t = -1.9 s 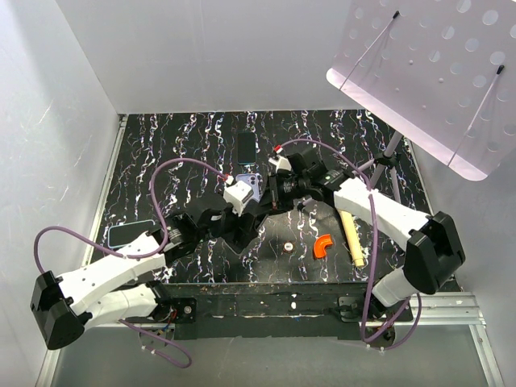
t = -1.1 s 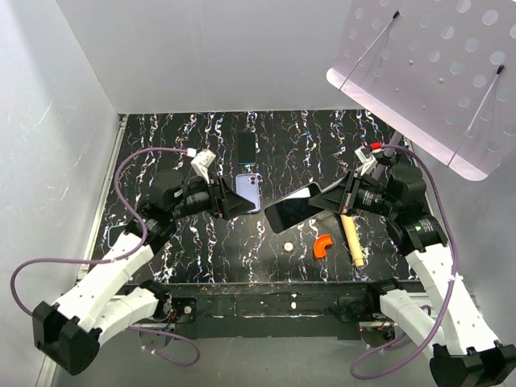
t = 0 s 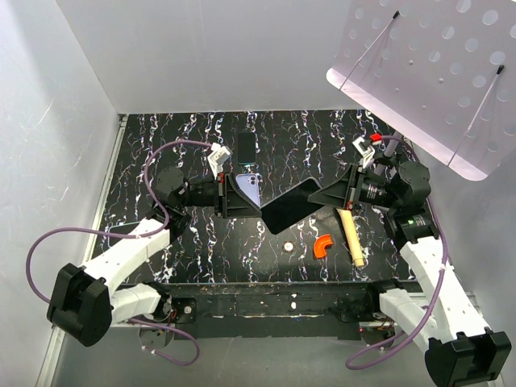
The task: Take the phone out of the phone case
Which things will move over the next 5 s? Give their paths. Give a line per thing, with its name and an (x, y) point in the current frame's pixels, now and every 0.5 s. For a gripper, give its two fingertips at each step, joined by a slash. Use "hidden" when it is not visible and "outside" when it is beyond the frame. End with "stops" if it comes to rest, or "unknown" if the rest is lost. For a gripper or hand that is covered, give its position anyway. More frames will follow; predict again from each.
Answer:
black phone: (293, 205) (290, 209) (287, 214) (287, 212) (289, 203) (289, 199) (289, 197) (290, 196) (291, 196) (293, 194) (296, 187)
clear phone case: (293, 205) (290, 209) (287, 214) (287, 212) (289, 203) (289, 199) (289, 197) (290, 196) (291, 196) (293, 194) (296, 187)
robot's left gripper: (262, 213)/(262, 214) (255, 225)/(255, 225) (259, 207)/(252, 224) (276, 222)/(274, 230) (279, 213)/(279, 214) (281, 210)/(281, 210) (268, 206)/(269, 209) (265, 213)/(263, 216) (269, 213)/(268, 214) (265, 212)/(263, 214) (269, 203)/(267, 205)
robot's right gripper: (308, 197)/(308, 197) (309, 213)/(308, 212) (306, 208)/(305, 207) (301, 202)/(301, 202) (298, 195)/(298, 194) (289, 184)/(289, 184) (292, 181)/(292, 181) (296, 180)/(296, 180) (297, 181)/(297, 181) (296, 177)/(295, 177) (300, 169)/(298, 169)

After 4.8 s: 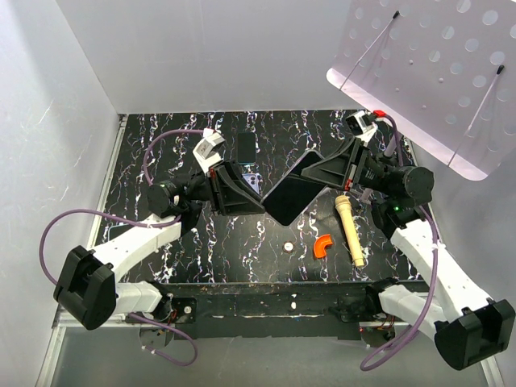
black phone: (296, 188) (296, 186) (294, 183) (293, 177) (293, 173) (287, 176) (280, 180) (293, 191) (300, 190) stops
clear phone case: (296, 188) (296, 186) (294, 183) (293, 177) (293, 173) (287, 176) (280, 180) (293, 191) (300, 190) stops
robot's left gripper: (269, 204)/(267, 207) (270, 204)/(268, 206) (270, 202)/(268, 204) (271, 202)/(268, 205) (273, 199)/(273, 201) (281, 198)/(282, 200) (274, 196)/(275, 197) (266, 200)/(277, 212) (274, 221)/(273, 228) (280, 220)/(277, 221) (284, 215)/(283, 215)
robot's right gripper: (301, 171)/(299, 171) (300, 168)/(298, 169) (296, 163)/(294, 163) (288, 151)/(286, 152) (286, 145)/(284, 145) (278, 150)/(277, 150) (273, 153)/(273, 154) (287, 163)/(287, 163) (294, 164)/(294, 164) stops

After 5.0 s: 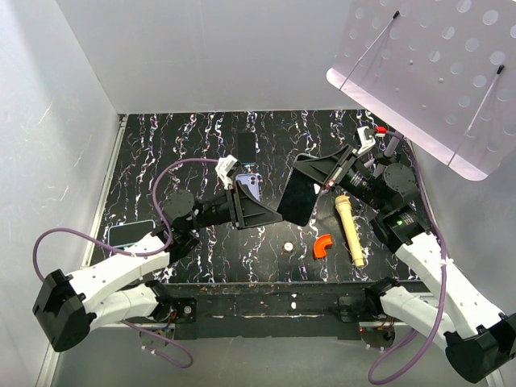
black phone: (301, 189) (298, 192) (292, 189) (277, 174) (276, 173) (266, 174) (232, 176) (205, 179) (213, 162) (222, 151) (227, 151)
clear phone case: (301, 189) (298, 192) (292, 189) (277, 174) (276, 173) (279, 177) (291, 189) (301, 199) (303, 200) stops
robot's left gripper: (284, 216)/(282, 215) (293, 214)/(293, 214) (285, 206)/(285, 206) (274, 194)/(274, 193) (272, 190)/(272, 190) (273, 193)/(273, 192) (241, 181)/(243, 180) (206, 191)/(208, 190) (214, 170)/(215, 169) (223, 160)/(224, 159) (227, 160)/(228, 159)
robot's right gripper: (294, 163)/(294, 164) (288, 172)/(289, 172) (291, 182)/(297, 185) (296, 196)/(299, 197) (287, 201)/(289, 201) (288, 198)/(288, 198) (297, 212)/(297, 212) (305, 225)/(305, 225) (306, 226)/(306, 226) stops

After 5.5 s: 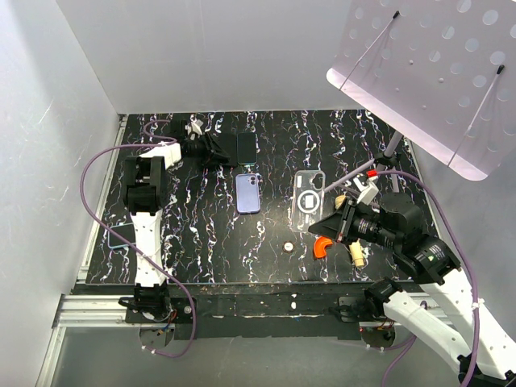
clear phone case: (308, 202) (298, 204) (262, 198) (243, 196) (224, 195) stops
robot's left gripper: (225, 162)/(229, 157) (212, 162)/(229, 149) (191, 180)/(213, 166) (179, 197)/(202, 186) (182, 203)/(206, 195) (187, 208)/(213, 202) (185, 209)/(211, 203) (180, 212)/(206, 202) (135, 245)/(144, 218) (129, 254)/(129, 227) (129, 244)/(129, 218)
robot's right gripper: (310, 228)/(310, 228) (302, 228)/(302, 228) (266, 218)/(266, 218) (226, 210)/(226, 210) (222, 209)/(222, 209) (225, 210)/(228, 211) (223, 205)/(233, 209) (234, 204)/(246, 207) (252, 219)/(264, 220) (256, 216)/(268, 217) (259, 220)/(271, 221)

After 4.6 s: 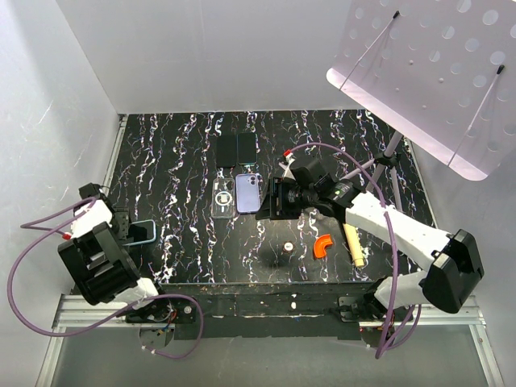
phone in light blue case: (131, 234) (132, 232) (133, 230) (142, 229) (178, 210) (229, 213) (241, 219) (260, 212) (278, 200) (281, 194) (285, 196)
robot's left gripper: (128, 251)/(128, 224) (128, 244)/(129, 218) (128, 241)/(129, 222) (135, 243)/(137, 224) (167, 212)/(178, 195) (223, 215)/(237, 206) (239, 221)/(254, 213) (226, 205)/(249, 195) (249, 214)/(259, 208) (271, 214)/(272, 213) (276, 218)/(276, 218)
robot's right gripper: (256, 216)/(269, 217) (259, 219)/(271, 221) (261, 218)/(272, 220) (266, 217)/(277, 218) (267, 216)/(278, 217) (247, 232)/(257, 231) (246, 229)/(253, 229) (257, 231)/(258, 231) (280, 204)/(280, 205) (280, 202)/(280, 202) (286, 198)/(288, 199)

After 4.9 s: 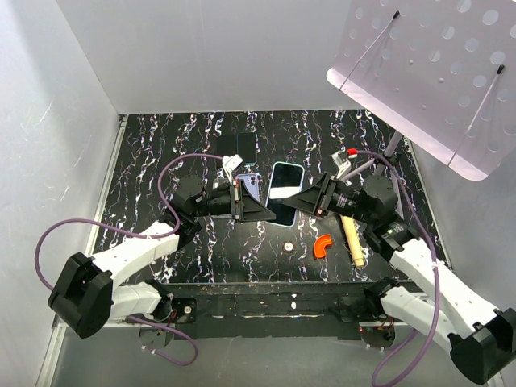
phone in light blue case: (285, 194) (285, 210) (285, 216) (284, 216) (284, 209) (284, 205) (281, 203) (279, 201) (280, 196) (281, 200) (269, 182)
robot's left gripper: (276, 217)/(276, 217) (273, 230)/(273, 230) (270, 237)/(270, 238) (271, 235)/(271, 235) (269, 228)/(269, 231) (267, 229)/(267, 230) (263, 231)/(262, 232) (263, 231)/(261, 233) (269, 227)/(267, 229) (262, 220)/(258, 235) (261, 209)/(261, 214)
robot's right gripper: (284, 199)/(286, 200) (296, 188)/(299, 190) (292, 201)/(293, 202) (291, 200)/(291, 201) (294, 190)/(294, 190) (295, 192)/(295, 192) (291, 189)/(290, 189) (281, 179)/(280, 180) (276, 171)/(274, 172) (277, 173)/(276, 174) (276, 156)/(276, 157)

